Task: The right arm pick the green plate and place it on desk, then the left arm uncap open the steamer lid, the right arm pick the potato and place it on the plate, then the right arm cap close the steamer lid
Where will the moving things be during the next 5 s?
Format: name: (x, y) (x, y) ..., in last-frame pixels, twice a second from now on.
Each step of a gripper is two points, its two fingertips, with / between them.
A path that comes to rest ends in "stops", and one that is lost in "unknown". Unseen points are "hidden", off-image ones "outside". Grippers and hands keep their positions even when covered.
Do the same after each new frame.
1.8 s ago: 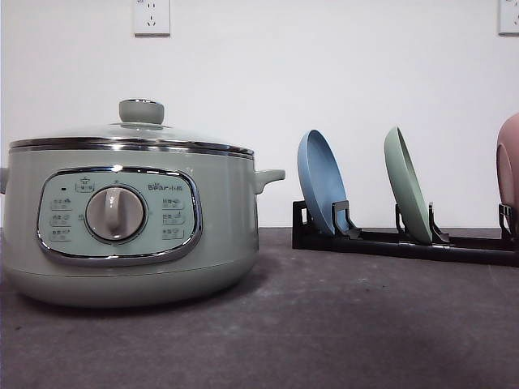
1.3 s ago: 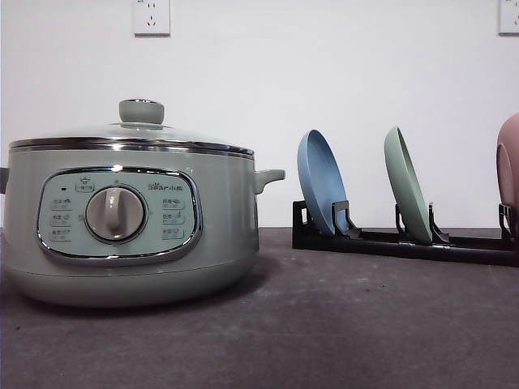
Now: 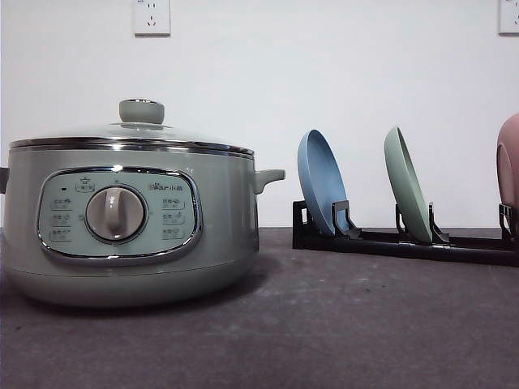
green plate: (408, 186) (408, 186) (408, 186) (408, 186) (407, 179) (401, 138) (421, 39) (433, 63) (418, 168) (410, 282) (408, 323)
right gripper: outside outside (382, 52)/(429, 76) (371, 126)/(408, 140) (380, 134)/(398, 135) (376, 99)/(385, 96) outside outside (380, 159)/(387, 143) (367, 316)/(381, 299) (342, 341)/(367, 314)

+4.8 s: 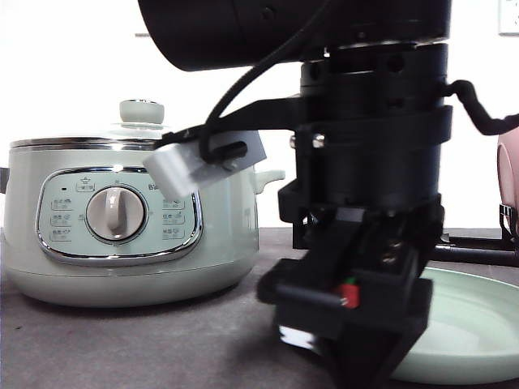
glass steamer lid with knob: (132, 132) (132, 132) (132, 132) (132, 132) (132, 132) (132, 132) (132, 132) (132, 132) (137, 114) (103, 55) (27, 10)
left gripper: outside outside outside outside outside (106, 68)/(162, 48) (116, 117)/(171, 108) (118, 121)/(163, 120) (123, 100)/(162, 99) (131, 71)/(168, 68) outside
right gripper: (357, 387)/(379, 369) (331, 303)/(357, 271) outside outside outside outside outside outside outside outside outside

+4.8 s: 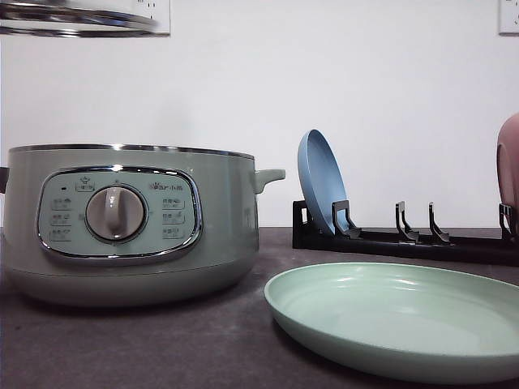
glass steamer lid with knob: (47, 11) (4, 8) (4, 8) (4, 8) (5, 8) (6, 8) (7, 8) (14, 6) (36, 5) (59, 3) (85, 4)
orange-brown potato: hidden hidden hidden hidden hidden hidden (214, 84) (341, 9) (383, 161) (412, 277) (407, 289)
right gripper: outside outside outside (109, 153)/(184, 169) (104, 191)/(174, 204) (118, 187)/(168, 194) (129, 162)/(177, 166) outside outside (351, 278)/(422, 263) (343, 218)/(419, 212)

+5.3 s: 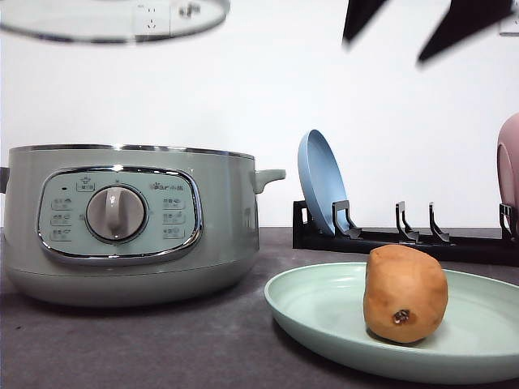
glass steamer lid with knob: (104, 8) (119, 95) (130, 126) (130, 130) stops
left gripper: outside (98, 71)/(141, 72) (117, 112)/(157, 113) (117, 119)/(159, 119) (117, 121)/(168, 116) (110, 39)/(166, 26) outside outside outside outside outside

